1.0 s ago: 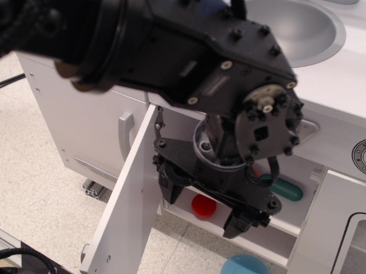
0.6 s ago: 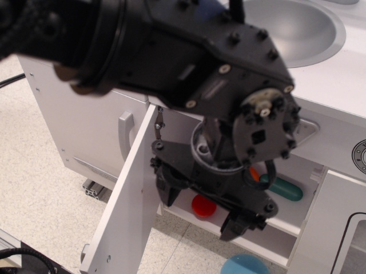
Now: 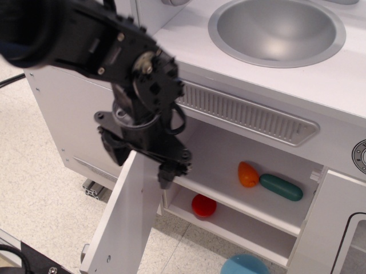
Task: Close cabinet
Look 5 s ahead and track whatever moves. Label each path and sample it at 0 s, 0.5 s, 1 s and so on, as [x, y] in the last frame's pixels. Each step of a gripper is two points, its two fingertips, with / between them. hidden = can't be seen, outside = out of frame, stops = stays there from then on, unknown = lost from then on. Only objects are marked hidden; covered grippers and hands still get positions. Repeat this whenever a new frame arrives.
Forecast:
white cabinet door with gray handle: [128, 212] [135, 214] [164, 214] [187, 209] [208, 201] [208, 201] [208, 201] [217, 191] [232, 174] stops
black robot gripper: [120, 165]/[164, 188] [122, 177]/[165, 195] [148, 192]/[195, 208] [177, 202]/[227, 221] [209, 208]/[262, 235] [186, 210]/[232, 233] [163, 211]/[202, 232] [182, 215]/[220, 235] [228, 221]/[268, 241] [215, 227]/[255, 252] [182, 237]/[221, 271]

